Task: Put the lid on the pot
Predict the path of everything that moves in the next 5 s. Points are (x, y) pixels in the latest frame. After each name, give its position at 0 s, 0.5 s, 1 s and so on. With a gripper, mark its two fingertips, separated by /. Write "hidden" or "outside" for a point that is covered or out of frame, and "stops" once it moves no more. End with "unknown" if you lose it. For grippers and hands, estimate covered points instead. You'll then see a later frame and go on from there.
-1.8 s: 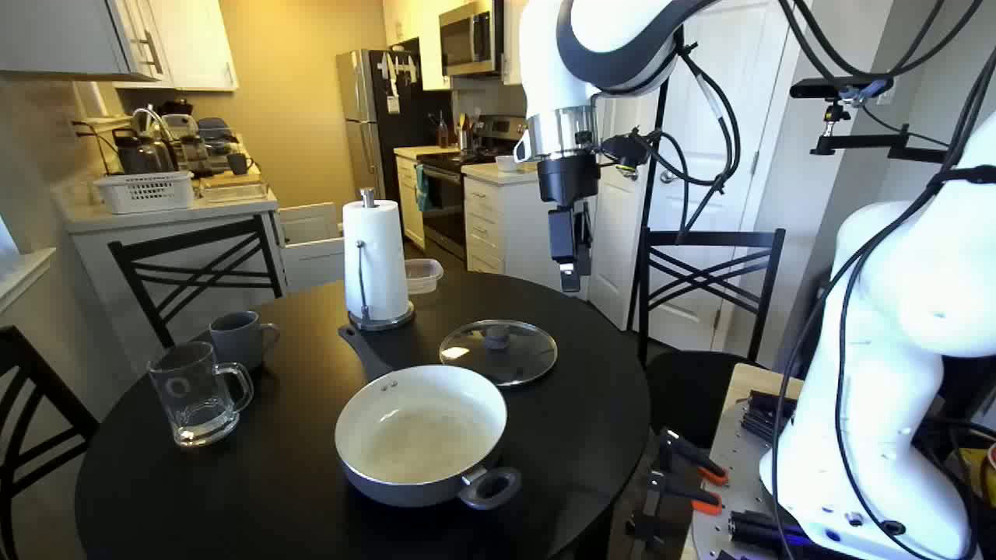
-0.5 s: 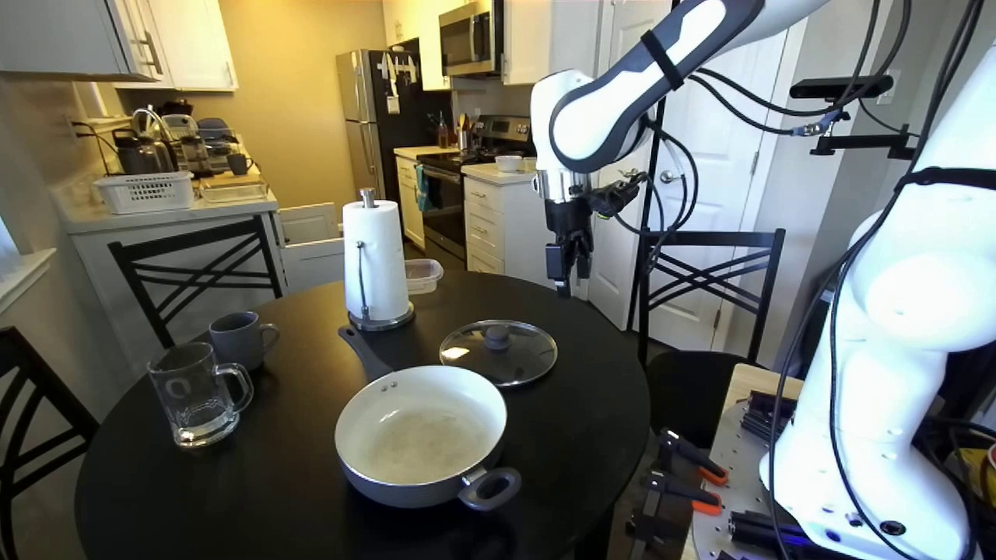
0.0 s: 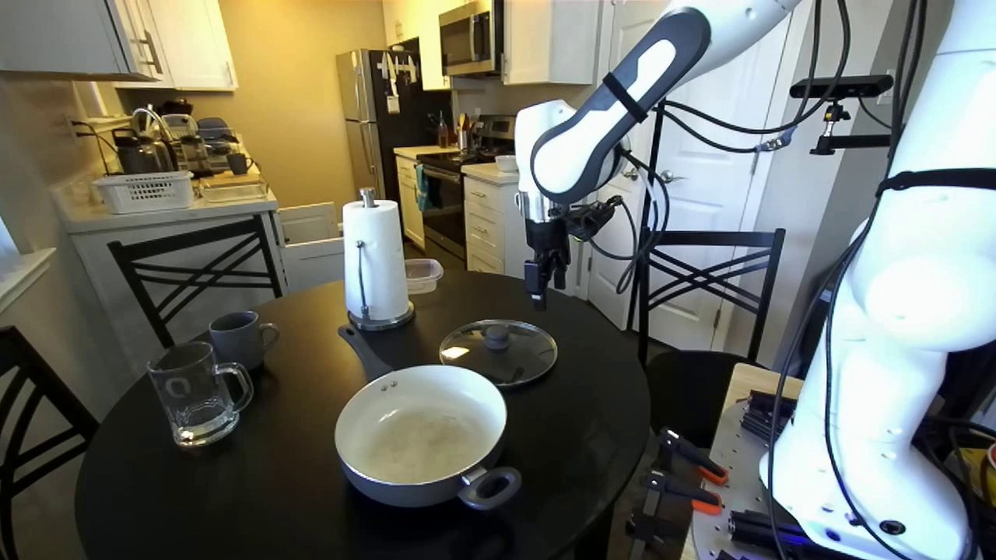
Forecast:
gripper: (560, 289)/(542, 309) (555, 288)/(537, 308) (552, 289)/(533, 308) (538, 302)/(517, 320) (500, 311)/(481, 329) (495, 325)/(477, 344) (499, 326)/(481, 345) (513, 326)/(494, 345) (514, 324)/(493, 341) (505, 328)/(490, 341) (502, 330)/(489, 340)

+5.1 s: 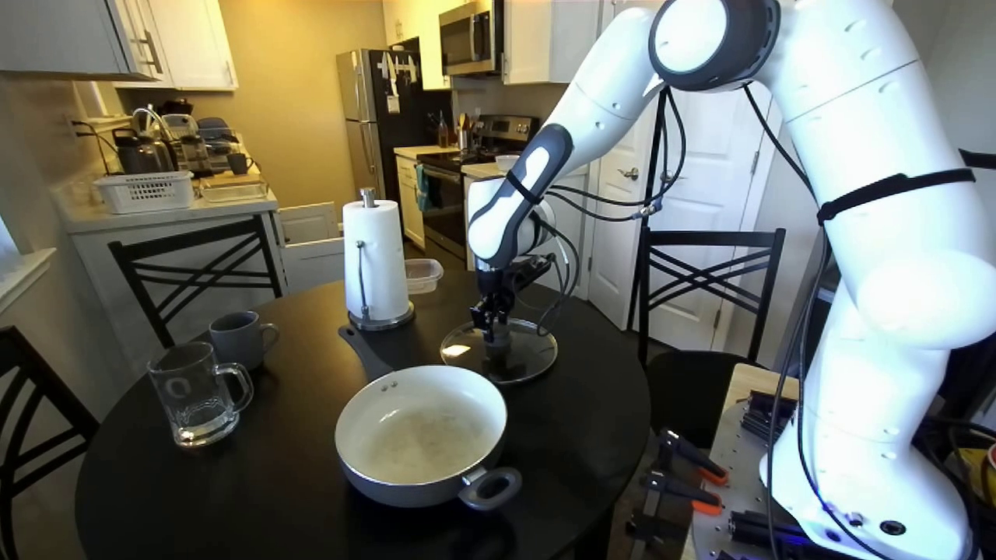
glass lid with grey knob: (500, 350) (488, 331) (476, 312) (458, 312) (457, 323) (450, 318) (417, 348) (394, 378) (395, 388) (405, 405) (416, 423)
gripper: (502, 330)/(489, 340) (499, 315)/(487, 326) (479, 290)/(469, 303) (455, 287)/(447, 302) (453, 301)/(451, 318) (444, 292)/(446, 311) (413, 318)/(414, 339) (387, 346)/(391, 369) (389, 357)/(393, 380) (403, 371)/(404, 394) (413, 386)/(414, 409)

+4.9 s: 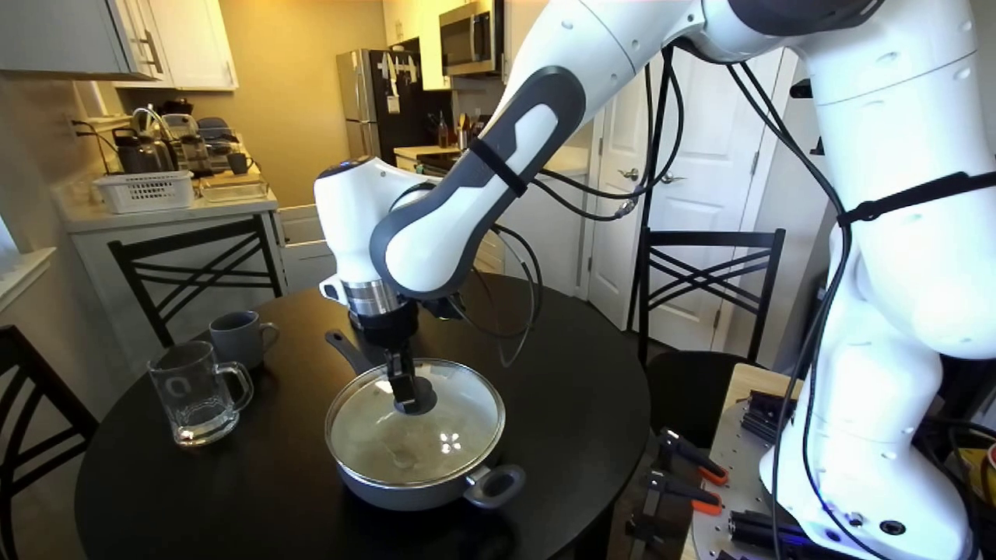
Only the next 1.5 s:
gripper: (411, 385)/(413, 408) (421, 389)/(422, 412) (426, 378)/(427, 410) (433, 352)/(434, 387)

